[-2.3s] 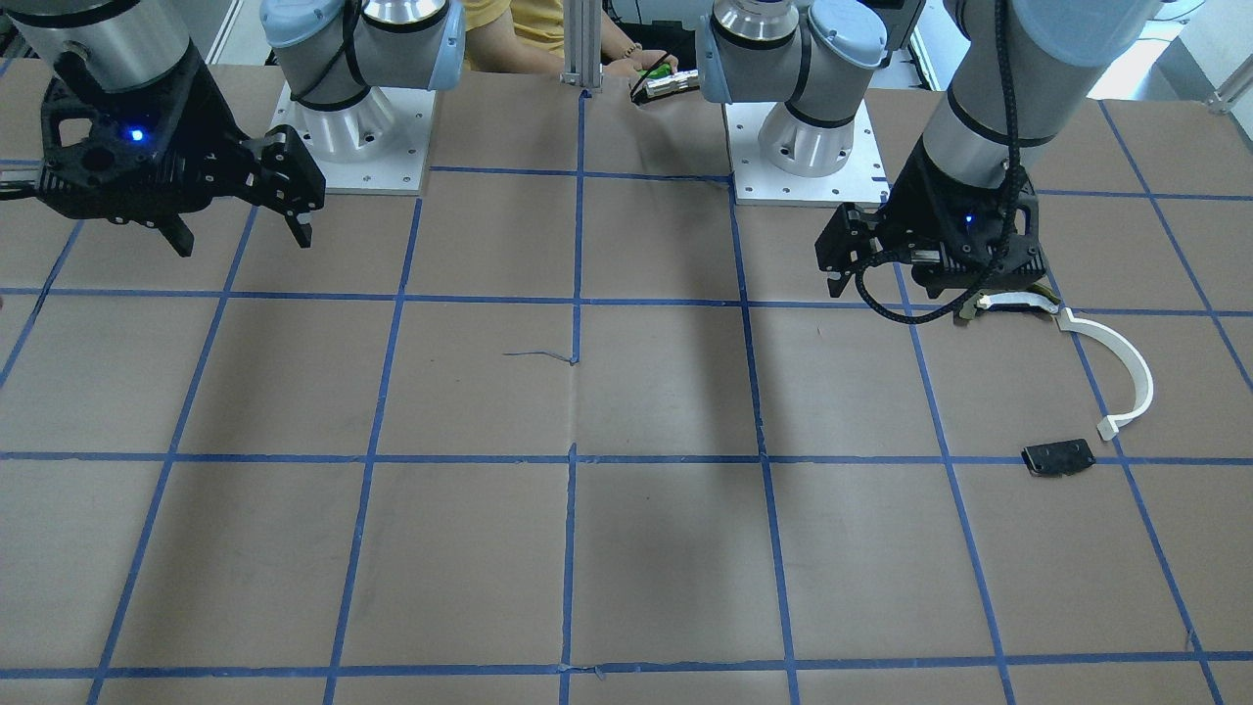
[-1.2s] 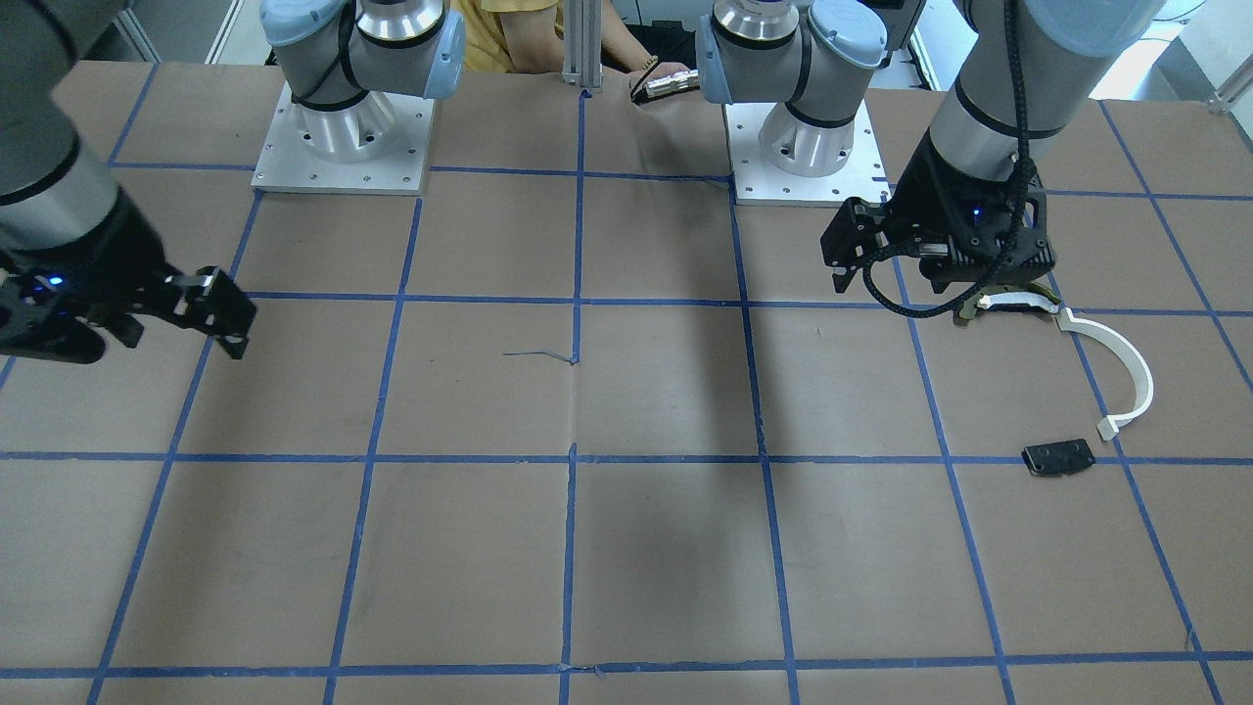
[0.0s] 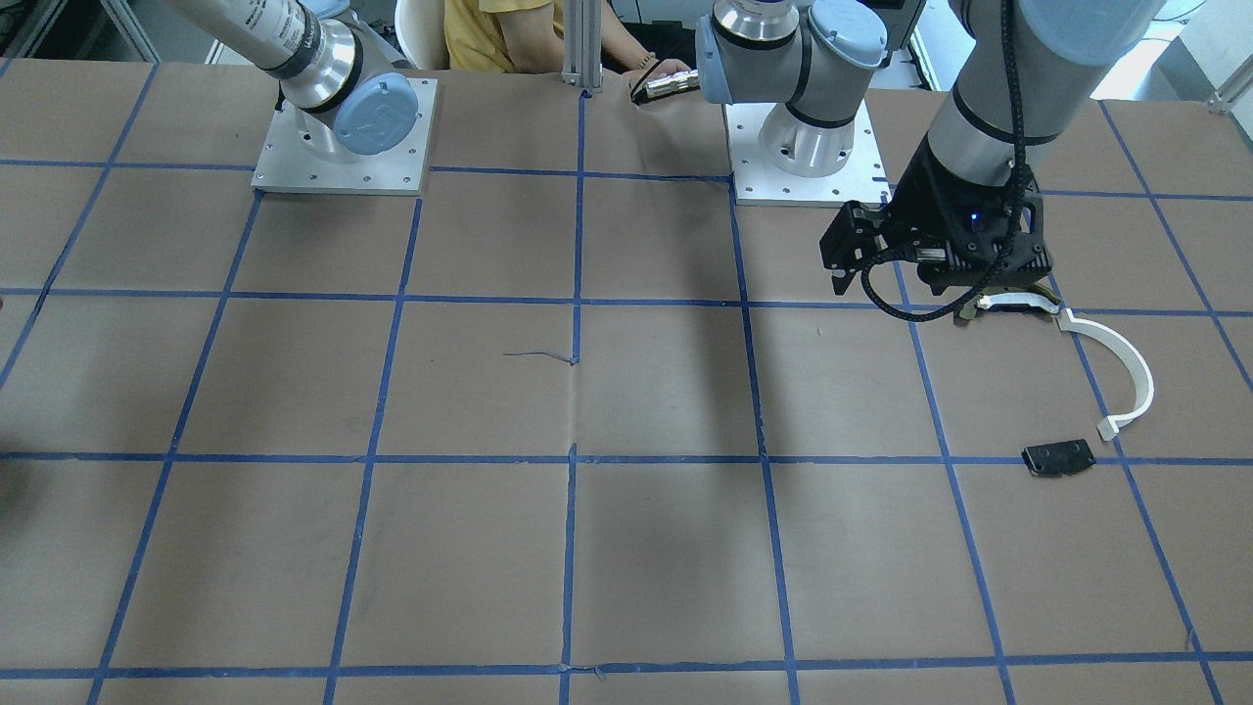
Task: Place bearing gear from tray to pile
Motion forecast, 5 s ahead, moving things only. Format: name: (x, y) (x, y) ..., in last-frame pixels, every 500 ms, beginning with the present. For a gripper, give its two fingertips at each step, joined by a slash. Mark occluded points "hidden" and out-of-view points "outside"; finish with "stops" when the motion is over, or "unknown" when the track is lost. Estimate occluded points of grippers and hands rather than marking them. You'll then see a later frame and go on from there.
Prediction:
robot's right gripper: outside outside outside outside outside outside outside outside (25, 410)/(0, 414) (349, 402)/(328, 403) (553, 359)/(535, 358)

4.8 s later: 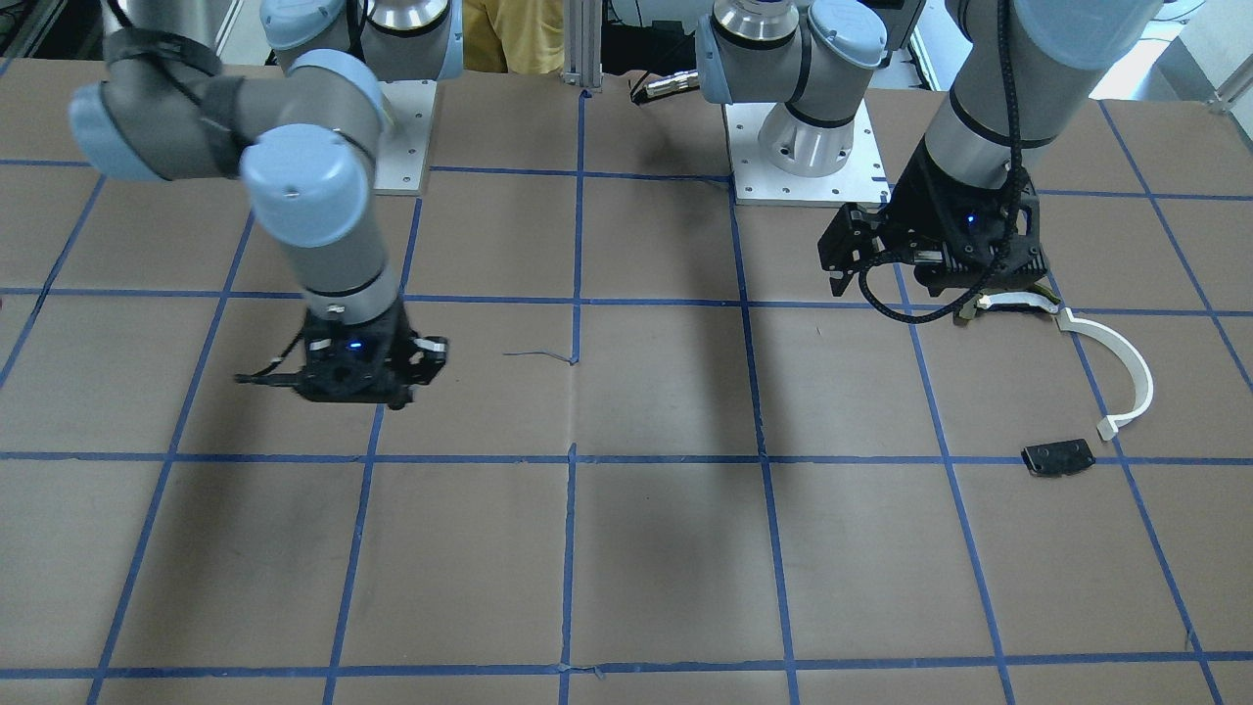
robot's left gripper: (915, 290)/(828, 289) (913, 291)/(826, 290) (908, 302)/(822, 301) (887, 322)/(802, 320) (759, 366)/(680, 358) (678, 393)/(607, 383) (654, 413)/(587, 403) (642, 418)/(578, 408) (631, 410)/(579, 401) stops
robot's right gripper: (487, 372)/(468, 371) (594, 371)/(577, 369) (605, 398)/(571, 397) (416, 440)/(338, 449) (54, 372)/outside outside outside outside outside outside outside

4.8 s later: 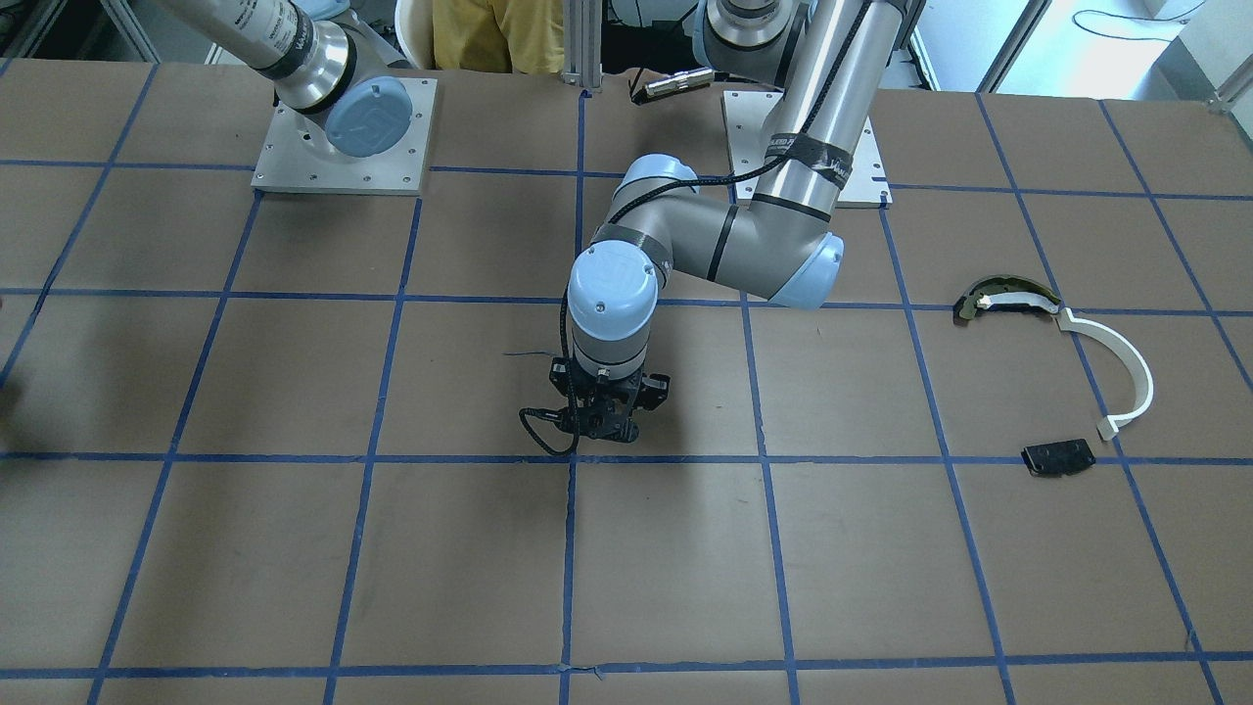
robot's left gripper: (625, 405)/(586, 399) (613, 406)/(597, 402) (640, 414)/(623, 412) (832, 448)/(813, 448) (1022, 419)/(1005, 420) (1078, 388)/(1063, 389) (1065, 391)/(1051, 393) (1077, 384)/(1039, 388) (1082, 415)/(1016, 417) (924, 464)/(849, 460) (731, 450)/(658, 443)
robot's right gripper: outside (124, 374)/(104, 382) (301, 373)/(283, 378) (470, 398)/(452, 400) (589, 393)/(572, 392) (576, 408)/(510, 402) (367, 350)/(274, 349) (308, 270)/(204, 271) (311, 270)/(204, 272) (326, 267)/(222, 269) (327, 242)/(227, 237)

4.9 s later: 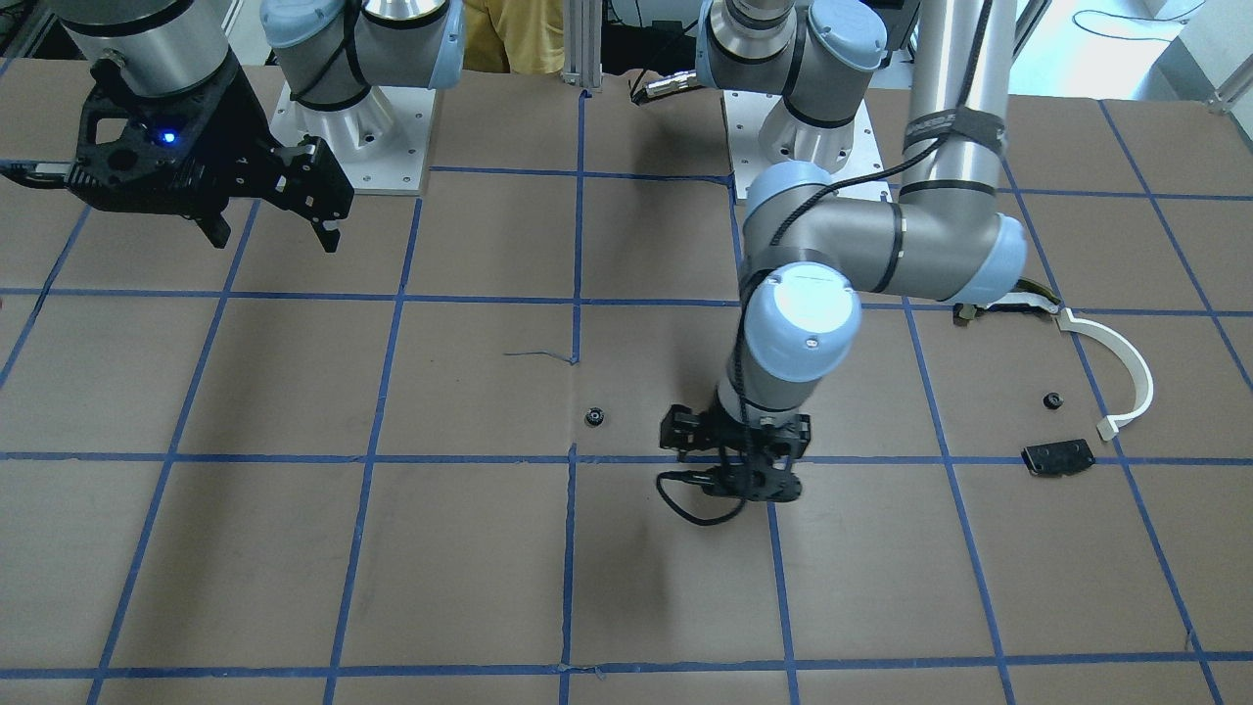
robot's left gripper: (759, 456)/(686, 450) (662, 428)/(593, 419) (630, 418)/(565, 408) (627, 419)/(566, 409) (611, 419)/(581, 414) (611, 421)/(591, 419) (718, 463)/(700, 463) (935, 471)/(917, 471) (1039, 417)/(1023, 416) (1049, 393)/(1034, 392) (1044, 392)/(1029, 391)

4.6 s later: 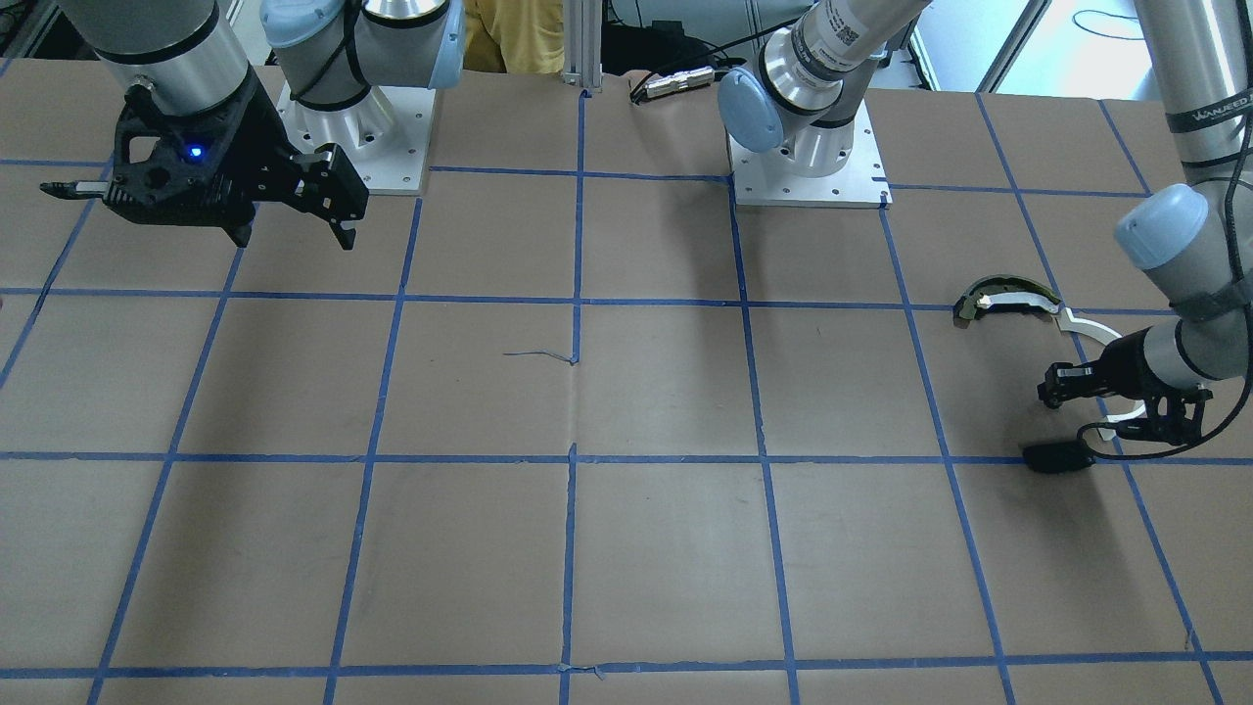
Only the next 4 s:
robot's left gripper: (1048, 392)/(1033, 391) (1042, 393)/(1027, 391) (1043, 393)/(1023, 392) (1050, 393)/(1016, 391) (1059, 396)/(1016, 393) (1076, 408)/(1003, 405) (998, 366)/(911, 366) (935, 298)/(846, 291) (914, 274)/(828, 266)

